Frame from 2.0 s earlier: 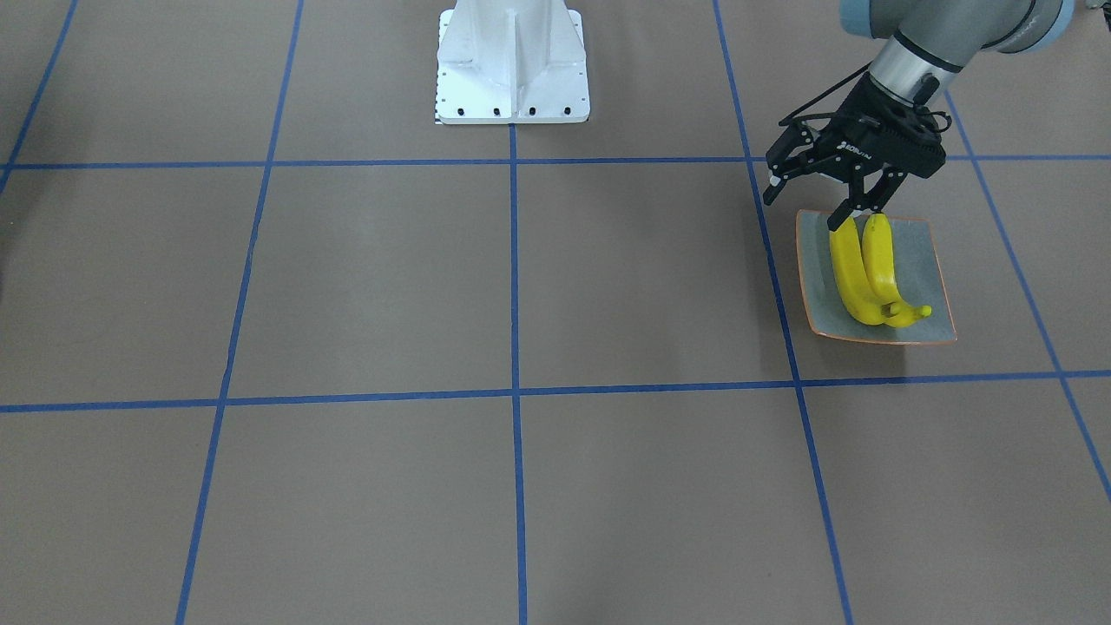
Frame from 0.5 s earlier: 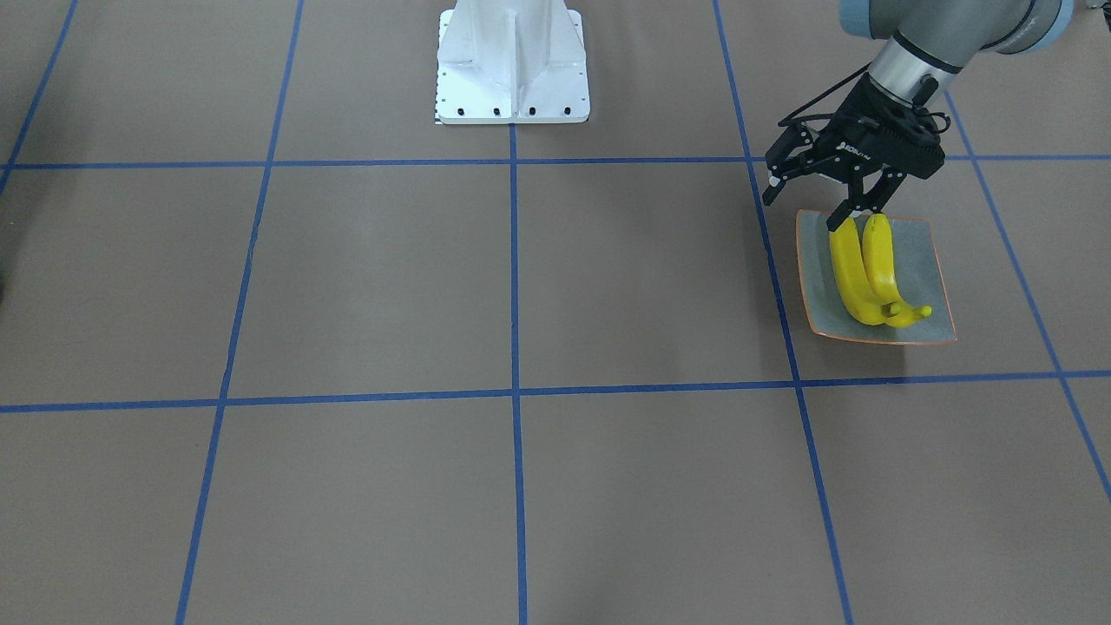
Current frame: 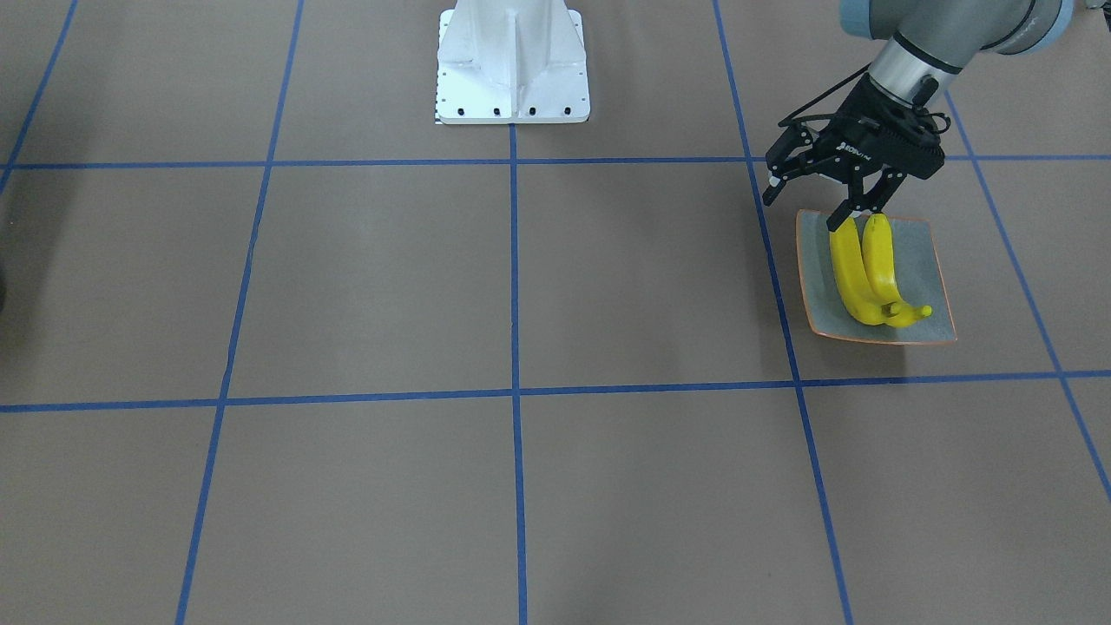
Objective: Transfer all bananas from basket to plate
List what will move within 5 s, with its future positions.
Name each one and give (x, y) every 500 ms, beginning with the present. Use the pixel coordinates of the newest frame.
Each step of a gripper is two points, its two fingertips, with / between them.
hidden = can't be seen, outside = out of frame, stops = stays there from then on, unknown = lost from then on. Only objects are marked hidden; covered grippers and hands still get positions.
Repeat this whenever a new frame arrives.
yellow banana: hidden hidden hidden (3, 371) (288, 323) (391, 275) (476, 227) (516, 174) (527, 161) (535, 151) (551, 151)
robot's left gripper: (828, 228)/(768, 204) (828, 228)/(769, 204) (827, 229)/(768, 205) (808, 231)/(749, 206) (744, 231)/(684, 200) (648, 191)/(587, 146) (589, 158)/(530, 103) (566, 142)/(508, 82) (555, 135)/(500, 75) (529, 121)/(503, 91) (529, 121)/(505, 94)
robot's right gripper: outside outside outside (74, 341)/(35, 353) (307, 320)/(275, 326) (455, 246)/(424, 253) (513, 199)/(483, 212) (537, 154)/(506, 172) (554, 133)/(523, 153) (558, 122)/(528, 143) (567, 96)/(505, 145)

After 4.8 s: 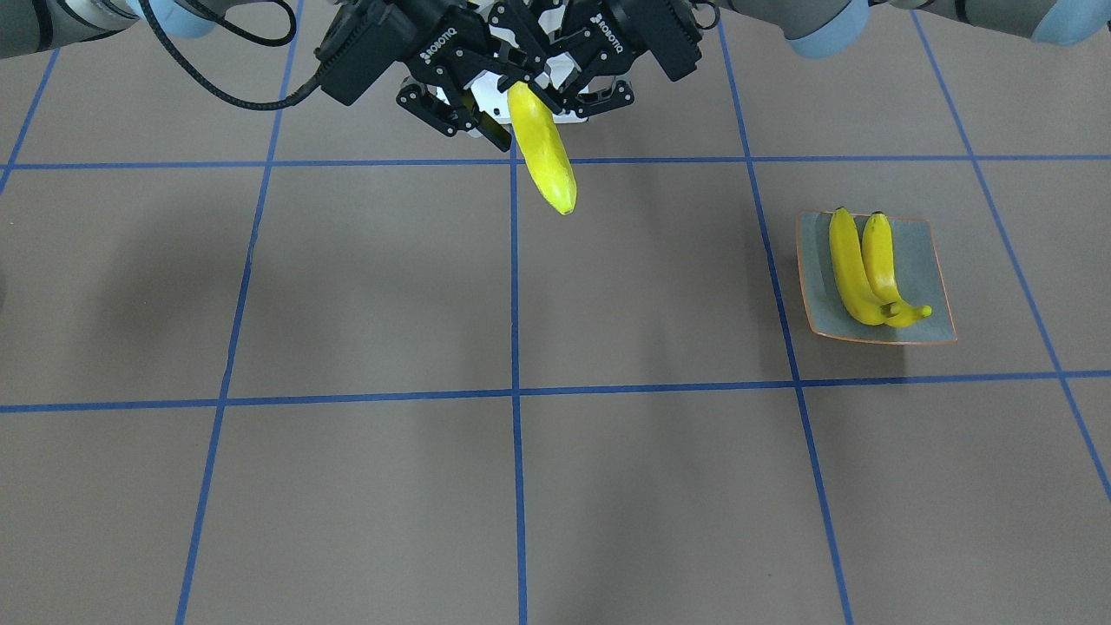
yellow banana: (540, 146) (563, 157) (630, 188) (720, 228) (810, 267) (842, 282) stops
robot's left gripper: (528, 120)/(504, 92) (537, 126)/(513, 100) (625, 173)/(602, 157) (721, 217)/(697, 209) (800, 251)/(773, 249) (848, 256)/(819, 256) (842, 249)/(804, 248) (848, 237)/(782, 233) (828, 228)/(758, 218) stops
robot's right gripper: (565, 110)/(517, 145) (549, 104)/(481, 157) (427, 205)/(356, 238) (274, 302)/(196, 320) (125, 324)/(40, 345) (54, 324)/outside (36, 326)/outside (8, 328)/outside outside outside outside

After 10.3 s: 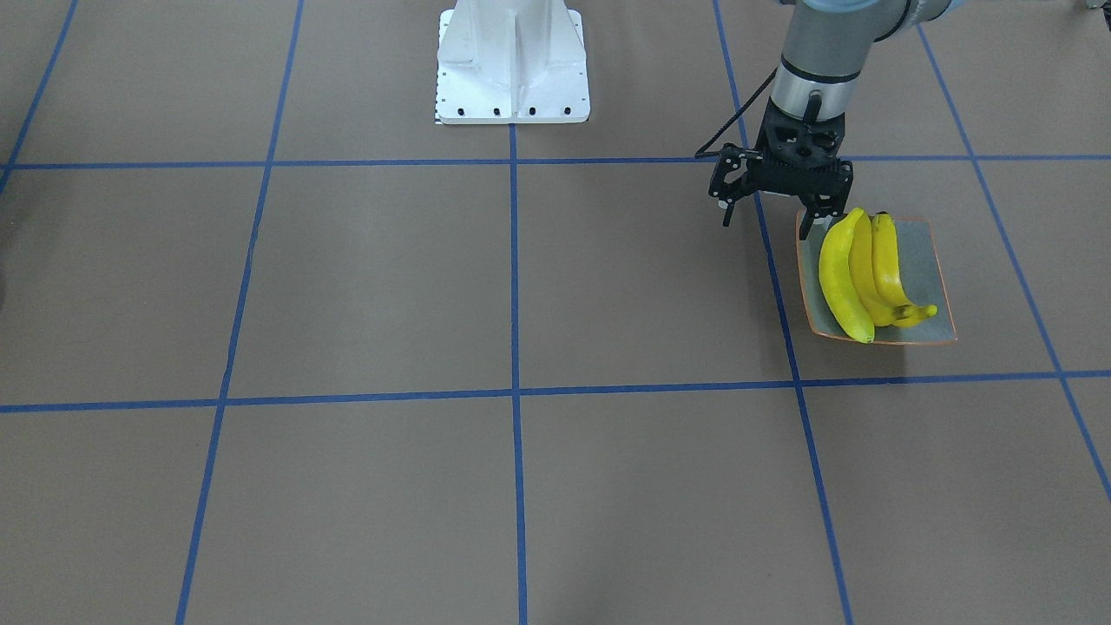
yellow banana with dark tip: hidden hidden hidden hidden hidden hidden hidden (298, 321) (413, 221) (474, 164) (490, 142)
robot's left gripper: (800, 236)/(731, 224) (800, 236)/(731, 224) (800, 236)/(731, 223) (800, 235)/(730, 222) (793, 232)/(723, 220) (759, 227)/(687, 214) (705, 216)/(633, 200) (640, 191)/(570, 171) (593, 171)/(526, 147) (571, 157)/(505, 129) (563, 152)/(497, 123)
robot's right gripper: outside outside outside outside outside outside (58, 479)/(43, 469) (286, 359)/(269, 358) (397, 285)/(378, 289) (450, 228)/(431, 236) (481, 200)/(461, 209)

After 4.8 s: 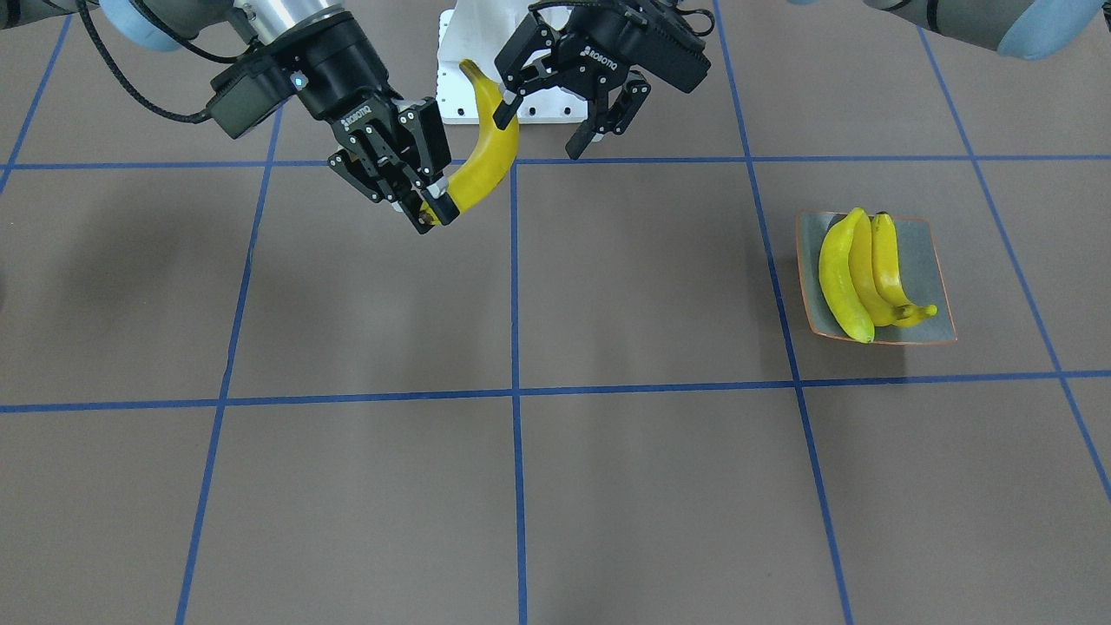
yellow banana with dark tip: (484, 151) (497, 132) (509, 115) (507, 118) (518, 132) (598, 160) (678, 187) (783, 218) (837, 243) (859, 264) (880, 285)
robot's left gripper: (567, 154)/(501, 125) (559, 150)/(494, 121) (536, 144)/(491, 122) (518, 133)/(487, 116) (524, 140)/(494, 124) (592, 175)/(565, 165) (711, 202)/(682, 191) (818, 230)/(788, 217) (906, 264)/(877, 248) (942, 305)/(916, 288) (908, 287)/(887, 266)
robot's right gripper: (472, 212)/(452, 220) (486, 189)/(466, 199) (489, 183)/(469, 194) (492, 180)/(466, 194) (495, 146)/(434, 186) (383, 232)/(318, 256) (214, 326)/(139, 338) outside outside outside outside

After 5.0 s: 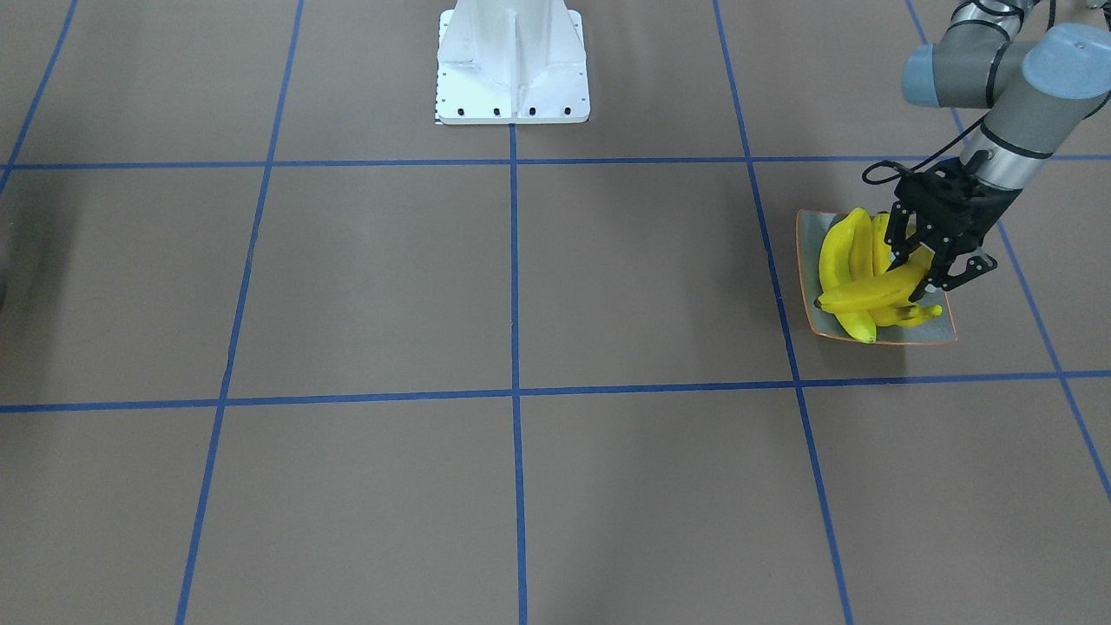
yellow banana with dark tip: (882, 286) (886, 275) (882, 268) stops
robot's left gripper: (909, 285)/(887, 264) (912, 281)/(890, 260) (923, 288)/(891, 257) (1012, 291)/(948, 251) outside outside outside outside outside outside outside

